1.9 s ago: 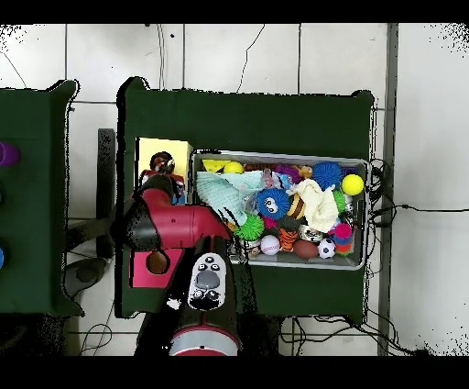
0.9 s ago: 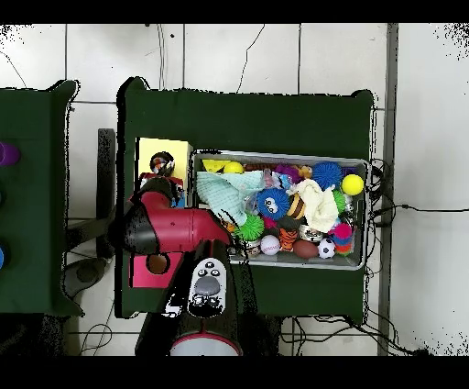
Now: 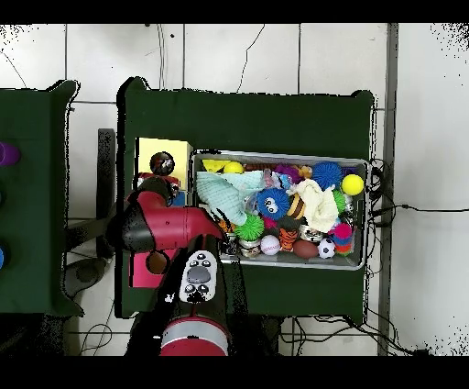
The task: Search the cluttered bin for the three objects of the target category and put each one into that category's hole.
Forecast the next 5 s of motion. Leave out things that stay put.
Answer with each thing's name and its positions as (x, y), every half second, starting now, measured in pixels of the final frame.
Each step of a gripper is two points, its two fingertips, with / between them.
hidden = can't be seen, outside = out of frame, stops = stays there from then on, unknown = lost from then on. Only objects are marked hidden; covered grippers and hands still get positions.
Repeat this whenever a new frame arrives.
gripper: (166, 167)/(166, 167) (165, 166)/(166, 166) (159, 160)/(172, 161) (159, 160)/(172, 161) (159, 160)/(172, 161) (159, 159)/(172, 161) (167, 165)/(167, 165) (167, 165)/(167, 165) (170, 166)/(170, 166) (179, 175)/(179, 175) (198, 187)/(198, 187)

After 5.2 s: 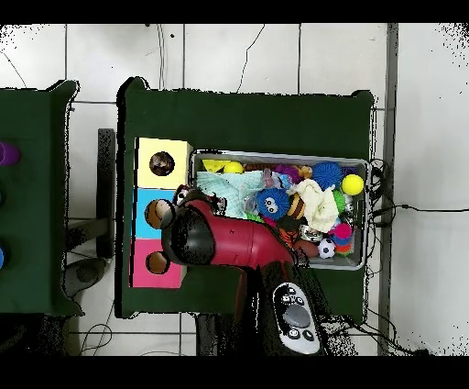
gripper: (202, 188)/(202, 188) (207, 187)/(207, 187) (209, 193)/(209, 193) (239, 197)/(239, 197) (268, 200)/(268, 200) (278, 191)/(278, 191) (297, 177)/(297, 177) (322, 170)/(322, 170) (323, 170)/(323, 170) (324, 178)/(324, 178) (328, 193)/(328, 193)

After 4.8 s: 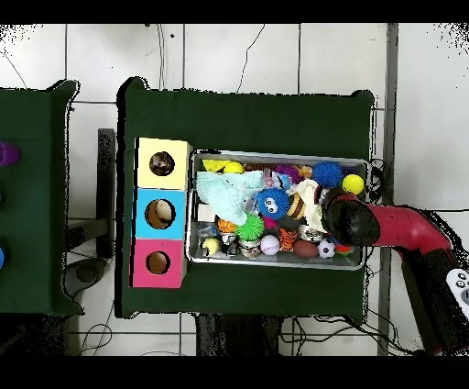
cream cloth: (314, 204) (309, 208) (298, 208) (288, 210) (284, 212) (283, 213) (283, 214) (286, 217) (291, 219) stops
blue spiky ball with eyes: (273, 203) (273, 203) (267, 203) (255, 207) (249, 210) (247, 211) (248, 211) (253, 209) (257, 207) stops
toy hamburger: (297, 206) (295, 207) (288, 210) hidden hidden hidden hidden hidden hidden hidden hidden
gripper: (327, 187)/(327, 187) (322, 199)/(322, 199) (295, 197)/(295, 197) (276, 202)/(276, 202) (271, 209)/(271, 209) (267, 213)/(267, 213) (273, 211)/(273, 211) (285, 215)/(285, 215) (298, 198)/(298, 198) (294, 178)/(294, 178) (279, 164)/(279, 164)

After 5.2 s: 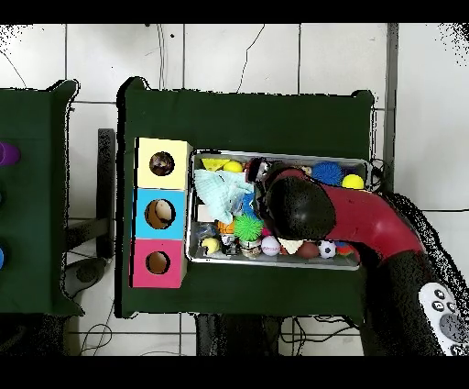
gripper: (273, 163)/(273, 163) (240, 173)/(240, 173) (220, 182)/(220, 182) (219, 185)/(219, 185) (225, 194)/(225, 194) (222, 195)/(222, 195) (223, 192)/(223, 192) stops

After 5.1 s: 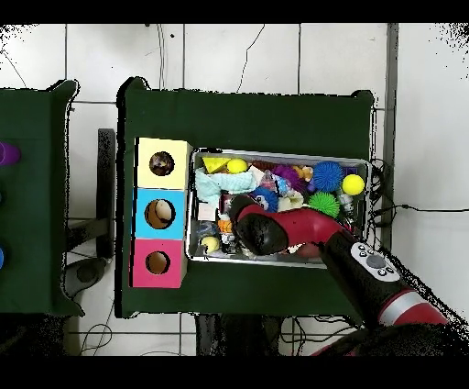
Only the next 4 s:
cream cloth: (295, 219) (295, 219) (295, 219) (295, 219) (296, 221) (299, 224) (301, 229) (303, 233) (303, 233)
light blue cloth: (223, 187) (224, 189) (224, 189) (224, 189) (228, 189) (235, 189) (247, 193) (256, 196) (256, 196)
gripper: (226, 191)/(226, 191) (229, 191)/(229, 191) (228, 192)/(228, 192) (228, 191)/(228, 191) (235, 191)/(235, 191) (253, 189)/(253, 189) (273, 190)/(273, 190) (282, 191)/(282, 191) (284, 190)/(284, 190)

